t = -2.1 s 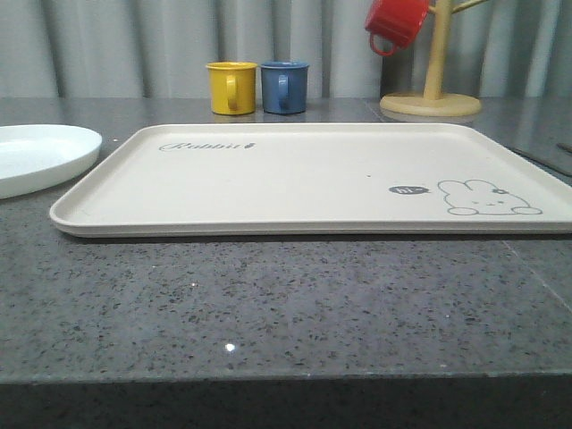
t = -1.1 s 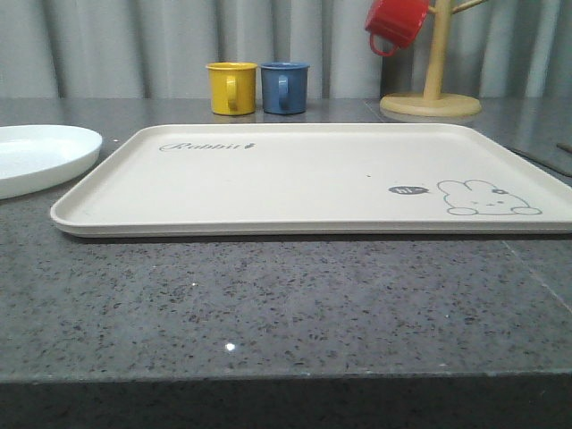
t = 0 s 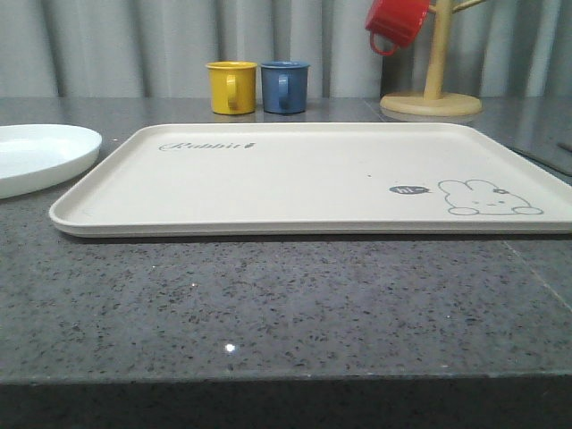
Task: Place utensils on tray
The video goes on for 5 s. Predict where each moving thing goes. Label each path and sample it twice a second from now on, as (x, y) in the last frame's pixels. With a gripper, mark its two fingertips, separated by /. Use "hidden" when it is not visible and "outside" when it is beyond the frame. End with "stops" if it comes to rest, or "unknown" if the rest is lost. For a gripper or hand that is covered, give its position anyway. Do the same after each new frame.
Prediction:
white round plate: (43, 160) (43, 160) (43, 160) (43, 160) (43, 160) (43, 160) (43, 160) (43, 160) (30, 147) (48, 47) (209, 99)
robot's left gripper: outside outside outside outside outside outside outside/(22, 182) outside/(11, 185) (4, 167)/(5, 168) (78, 26)/(79, 27) (251, 88)/(252, 89)

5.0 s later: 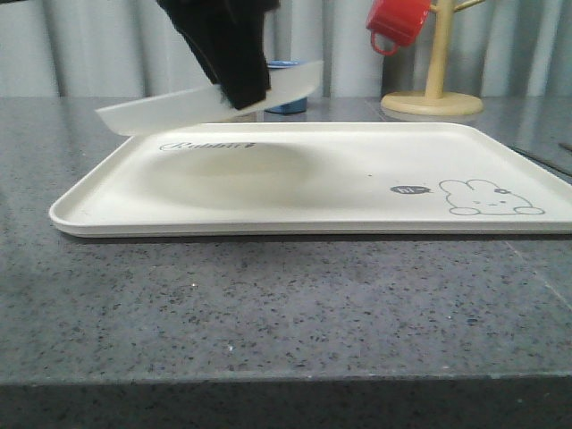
white round plate: (211, 100) (229, 157) (229, 162) (229, 165) stops
robot's left gripper: (253, 90)/(254, 90) (266, 159)/(267, 160) (260, 139)/(274, 157) (269, 57)/(270, 58) outside outside outside outside outside stops

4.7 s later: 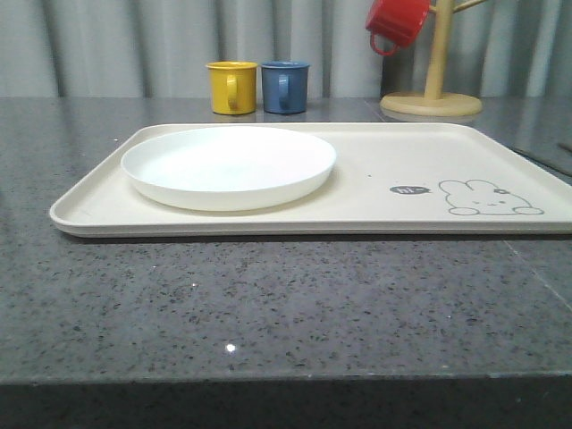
metal fork: (542, 163) (542, 163) (542, 163) (542, 163) (542, 150) (542, 117) (515, 96) (402, 126) (398, 149) (394, 171) (394, 176)
robot's right gripper: outside outside outside (566, 168)/outside outside outside (530, 93)/(539, 93) (380, 122)/(387, 122) (375, 161)/(382, 161) (368, 161)/(387, 162) (356, 128)/(394, 129)

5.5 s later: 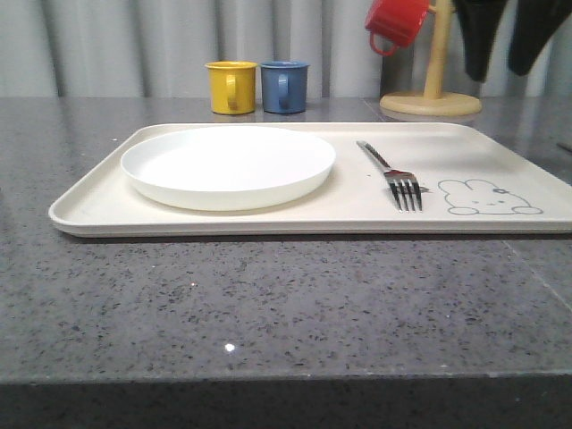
pair of metal chopsticks: (565, 147) (565, 147) (565, 147) (565, 147) hidden hidden (449, 156) (445, 169) (449, 175) stops
robot's right gripper: (480, 69)/(524, 64) outside outside outside outside outside (466, 148)/(484, 149) (445, 170)/(462, 171) (449, 172)/(468, 173) (441, 166)/(478, 168) outside

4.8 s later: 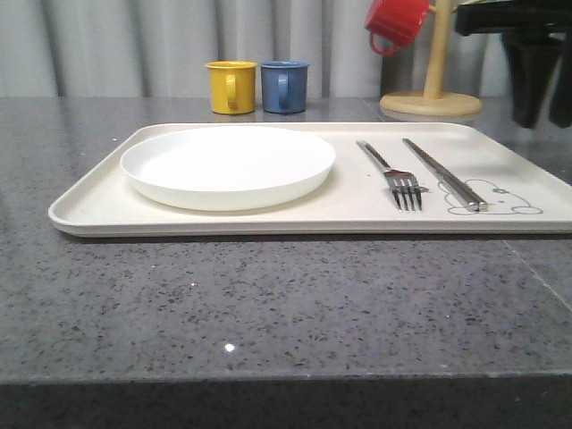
metal spoon: hidden hidden hidden hidden hidden hidden (529, 105) (519, 160) (509, 181) (511, 179) (514, 177)
robot's right gripper: (527, 118)/(569, 118) outside outside outside outside outside (525, 99)/(533, 99) (502, 151)/(510, 151) (495, 171)/(503, 171) (487, 168)/(512, 169) (484, 84)/(522, 86)

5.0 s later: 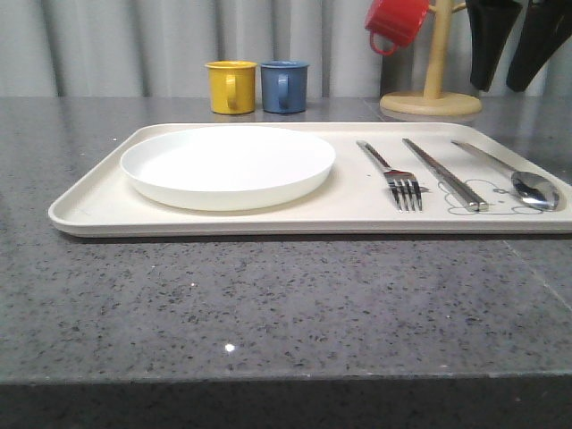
robot's right gripper: (484, 83)/(522, 85) outside outside outside outside outside outside outside outside stops

